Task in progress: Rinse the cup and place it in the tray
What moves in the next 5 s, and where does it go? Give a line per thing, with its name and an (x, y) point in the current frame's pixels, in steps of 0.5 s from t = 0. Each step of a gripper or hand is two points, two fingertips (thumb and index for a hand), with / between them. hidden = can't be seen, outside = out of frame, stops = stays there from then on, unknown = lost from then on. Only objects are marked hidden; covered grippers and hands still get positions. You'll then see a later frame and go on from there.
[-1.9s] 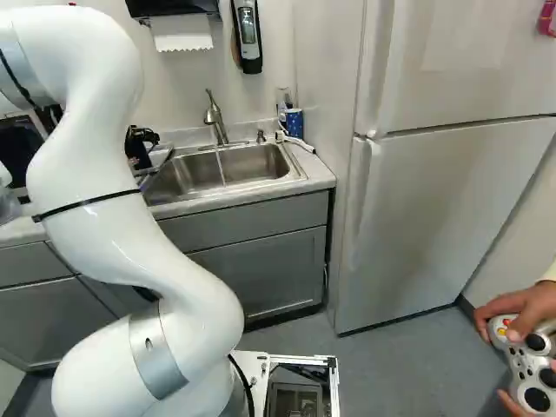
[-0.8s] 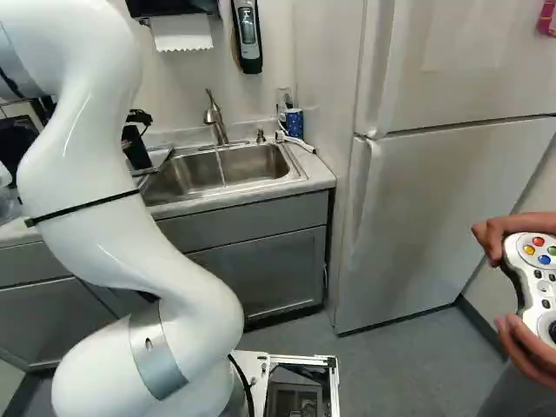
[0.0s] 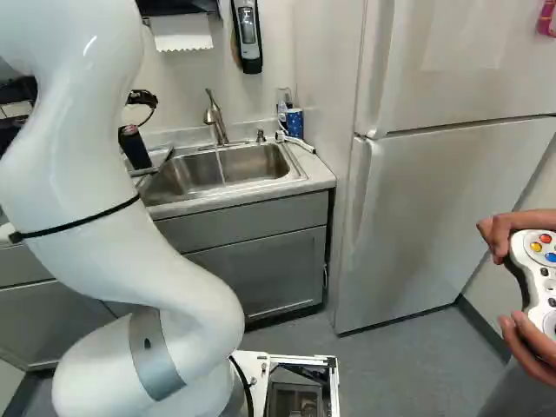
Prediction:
black robot gripper: (108, 108)/(155, 102) (115, 93)/(163, 87) (127, 79)/(175, 73) (137, 74)/(185, 70) (145, 75)/(192, 71) (152, 77)/(199, 74) (159, 75)/(207, 72) (164, 77)/(210, 75) (166, 81)/(212, 78) stops
hand on the left: (499, 259)/(480, 229) (501, 257)/(483, 229) (500, 256)/(488, 242) (502, 255)/(494, 252) (505, 253)/(497, 250) (507, 249)/(499, 246) (510, 250)/(501, 246) (510, 250)/(501, 246) (506, 249)/(498, 246) (504, 249)/(495, 246) (502, 249)/(493, 246)
hand on the right: (516, 314)/(501, 319) (518, 309)/(503, 316) (516, 308)/(503, 315) (512, 304)/(506, 313) (511, 298)/(506, 309) (511, 292)/(505, 304) (511, 292)/(510, 304) (510, 291)/(507, 304) (508, 290)/(498, 302) (504, 291)/(497, 302) (502, 291)/(496, 302)

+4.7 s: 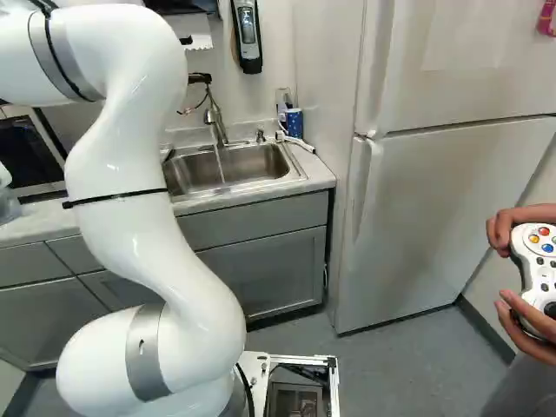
hand on the right: (502, 292)/(497, 302) (502, 290)/(496, 302) (502, 288)/(494, 301) (499, 283)/(491, 298) (496, 283)/(489, 299) (496, 284)/(488, 301) (500, 284)/(489, 302) stops

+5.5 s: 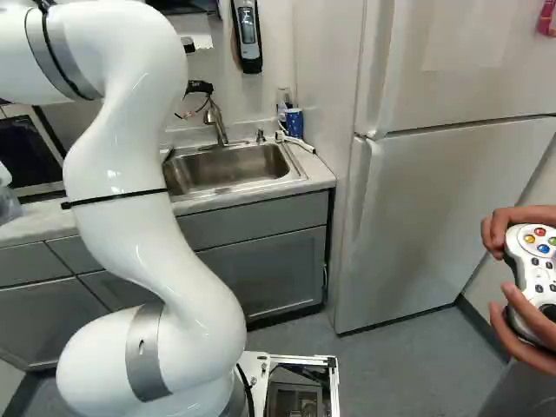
silver game controller: (541, 285) (545, 288) (544, 291) (541, 296) (538, 298) (536, 299) (534, 301) (539, 306) (543, 310) (547, 314) (547, 311)
black robot gripper: (165, 91)/(211, 89) (162, 90)/(208, 89) (156, 90)/(202, 89) (148, 93)/(195, 92) (147, 104)/(195, 102) (146, 114)/(195, 113) (148, 124)/(197, 122) (156, 130)/(205, 130) (163, 137)/(212, 137) stops
hand on the left: (497, 250)/(489, 248) (501, 253)/(493, 249) (500, 255)/(492, 252) (497, 260)/(488, 257) (494, 261)/(486, 258) (491, 262)/(483, 259) (490, 264)/(482, 261) (494, 270)/(488, 267) (499, 276)/(494, 273) (504, 281)/(500, 278) (505, 280)/(501, 277)
hand on the right: (505, 285)/(492, 303) (511, 286)/(497, 307) (510, 291)/(496, 309) (505, 297)/(493, 316) (501, 299)/(490, 317) (498, 301)/(487, 318) (500, 305)/(486, 320) (523, 321)/(493, 326) (545, 337)/(501, 332) (553, 342)/(510, 336) (553, 340)/(514, 333)

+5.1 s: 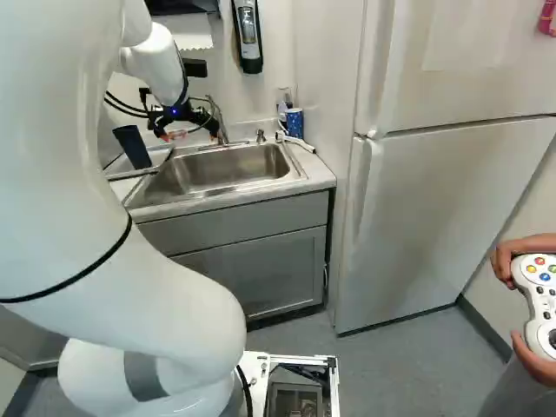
metal faucet handle: (212, 102) (215, 102) (233, 99) (249, 98) stops
silver game controller: (547, 310) (538, 299) (548, 301) (553, 304) (554, 308) (554, 313) hidden hidden hidden hidden hidden
black robot gripper: (165, 138)/(214, 139) (165, 138)/(214, 139) (165, 138)/(214, 139) (165, 138)/(214, 139) (165, 138)/(214, 139) (165, 138)/(214, 139) (165, 138)/(214, 139) (169, 140)/(217, 141) (177, 144)/(224, 144) (192, 151)/(237, 149) (208, 161)/(252, 159)
hand on the left: (505, 280)/(500, 277) (496, 269)/(493, 267) (509, 273)/(505, 270) (523, 275)/(519, 272) (527, 278)/(523, 276) (529, 281)/(525, 281) outside outside outside outside outside
hand on the right: (553, 340)/(514, 333) (550, 333)/(505, 320) (553, 337)/(517, 324) (554, 344)/(527, 327) (554, 352)/(527, 333) (554, 361)/(526, 341) outside outside outside outside outside

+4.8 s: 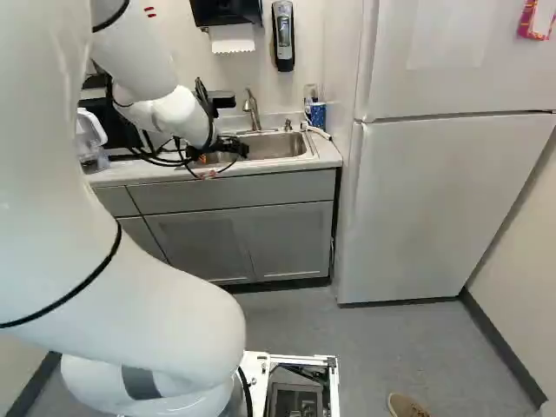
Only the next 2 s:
black robot gripper: (202, 156)/(245, 154) (217, 167)/(261, 167) (228, 180)/(271, 182) (233, 190)/(275, 193) (235, 196)/(277, 199)

